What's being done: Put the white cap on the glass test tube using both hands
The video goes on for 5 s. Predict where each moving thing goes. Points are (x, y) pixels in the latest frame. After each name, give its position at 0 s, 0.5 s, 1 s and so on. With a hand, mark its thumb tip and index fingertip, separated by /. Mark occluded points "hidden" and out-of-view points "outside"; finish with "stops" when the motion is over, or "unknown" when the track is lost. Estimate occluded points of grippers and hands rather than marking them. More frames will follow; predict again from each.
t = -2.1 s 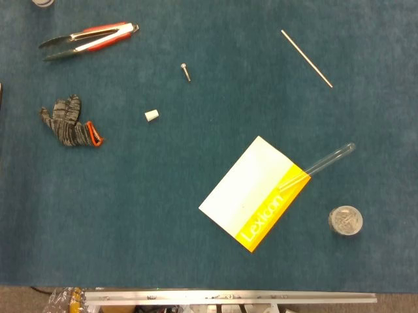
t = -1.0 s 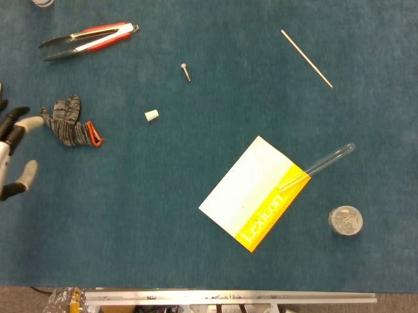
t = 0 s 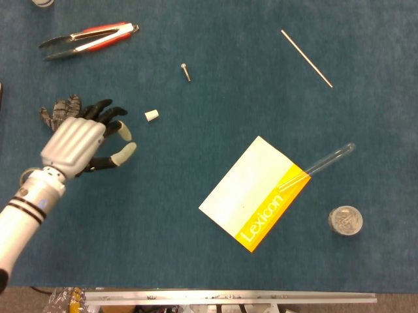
white cap: (152, 115) (152, 115) (152, 115) (152, 115) (152, 115) (154, 116) (158, 115) (159, 112) (157, 109) stops
left robot hand: (134, 145)/(129, 139) (145, 137)/(140, 125) (143, 139)/(137, 120) (147, 139)/(140, 121) (153, 138)/(145, 121) (160, 138)/(152, 122) (167, 135)/(159, 119) (170, 132)/(161, 115) (169, 128)/(159, 112) (163, 122)/(156, 94) (134, 118)/(125, 71)

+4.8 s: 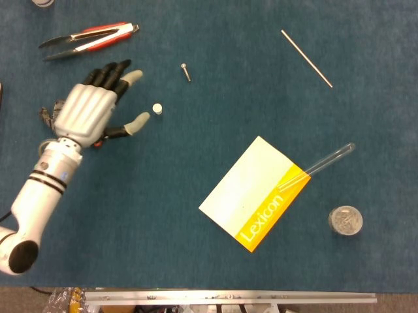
glass test tube: (317, 168) (317, 168) (317, 168) (317, 168) (317, 168) (317, 168) (317, 168) (317, 168) (315, 167) (317, 161) (331, 140)
left robot hand: (148, 114)/(141, 73) (114, 125)/(101, 69) (104, 138)/(89, 81) (95, 144)/(79, 89) (88, 146)/(75, 94) (85, 146)/(73, 96) (84, 147)/(73, 97) (82, 146)/(70, 96) (80, 144)/(68, 94) (78, 142)/(66, 93) (86, 138)/(75, 89)
right robot hand: outside (404, 145)/(400, 109) (366, 153)/(358, 129) (329, 170)/(320, 153) (317, 179)/(307, 164) (313, 180)/(304, 166) (315, 178)/(307, 164) (316, 174)/(309, 163) (313, 173)/(310, 163) (315, 166)/(314, 156) (330, 146)/(330, 134)

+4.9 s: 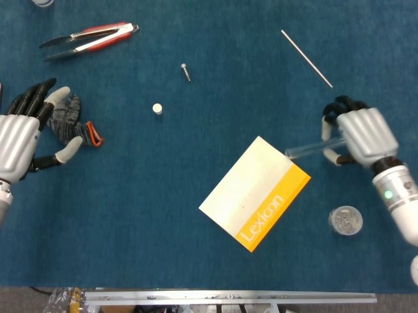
glass test tube: (326, 145) (351, 121) (371, 117) (387, 112) (393, 112) (396, 112) stops
left robot hand: (80, 138)/(69, 89) (109, 138)/(99, 89) (131, 136)/(133, 96) (152, 133)/(163, 100) (161, 125)/(169, 100) (163, 120)/(169, 102) (162, 117)/(167, 104) (161, 115)/(165, 103) (159, 113)/(163, 104) stops
right robot hand: (325, 151)/(325, 139) (347, 128)/(351, 115) (366, 122)/(370, 110) (383, 118)/(388, 106) (387, 118)/(392, 106) (390, 118)/(395, 106) stops

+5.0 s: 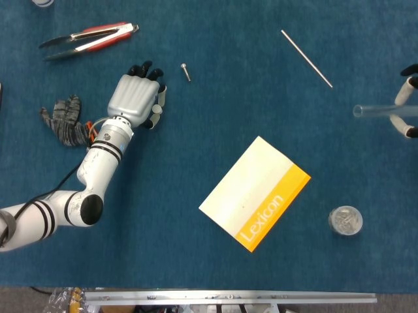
white cap: (157, 109) (160, 104) (148, 101) (138, 94) (139, 88) (143, 83) (148, 84) (154, 87) (163, 90) (176, 93) (182, 91)
glass test tube: (399, 111) (398, 112) (375, 115) (347, 113) (321, 115) (298, 120) (277, 117) (259, 112) (242, 108) (230, 106) (221, 106)
left robot hand: (158, 113)/(161, 105) (161, 110)/(163, 100) (148, 106)/(151, 96) (138, 100)/(140, 89) (138, 94)/(142, 82) (142, 88)/(145, 76) (148, 90)/(151, 78) (153, 92)/(156, 80) (162, 95)/(164, 83) (176, 98)/(179, 86) (182, 96)/(184, 83)
right robot hand: (392, 116)/(398, 104) (391, 117)/(397, 106) (370, 120)/(376, 108) (344, 119)/(349, 108) (317, 120)/(322, 109) (294, 126)/(298, 114) (273, 122)/(277, 110) (255, 118)/(260, 106) (239, 114)/(244, 102) (227, 112)/(232, 100) (219, 113)/(223, 102)

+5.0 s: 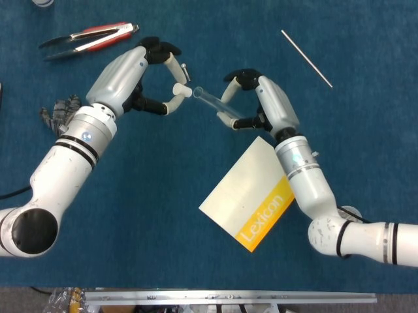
white cap: (182, 91) (187, 94) (189, 98) (187, 100) (185, 99) (185, 101) (185, 103) (184, 103) (185, 102) (195, 109) (207, 122)
glass test tube: (221, 106) (217, 111) (215, 117) (214, 120) (213, 120) (213, 120) (212, 120) (213, 120) (220, 118) (235, 117) (248, 124)
left robot hand: (182, 96)/(184, 83) (186, 100)/(190, 87) (188, 104)/(192, 91) (187, 105)/(191, 93) (185, 104)/(189, 92) (184, 105)/(188, 93) (185, 108)/(189, 97) (185, 109)/(190, 96) (169, 99)/(175, 68) (143, 89)/(147, 50) (111, 83)/(111, 42)
right robot hand: (219, 113)/(223, 102) (214, 118)/(218, 106) (210, 123)/(215, 111) (209, 126)/(213, 115) (209, 127)/(214, 115) (209, 127)/(213, 115) (209, 126)/(213, 114) (208, 125)/(213, 113) (217, 124)/(220, 112) (235, 123)/(237, 111) (250, 130)/(252, 118)

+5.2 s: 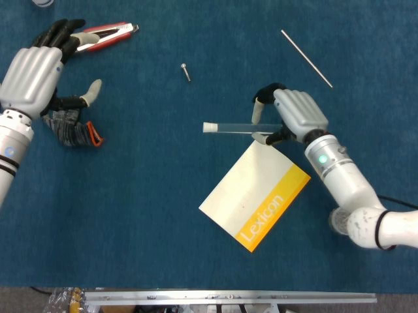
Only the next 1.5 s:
white cap: (210, 128) (207, 141) (206, 129) (204, 123)
glass test tube: (251, 129) (248, 136) (247, 116) (245, 109)
left robot hand: (99, 82)/(98, 39) (87, 84)/(86, 41) (85, 83)/(84, 41) (67, 82)/(64, 39)
right robot hand: (253, 134)/(255, 123) (248, 143)/(248, 130) (253, 128)/(242, 104) (324, 106)/(314, 75)

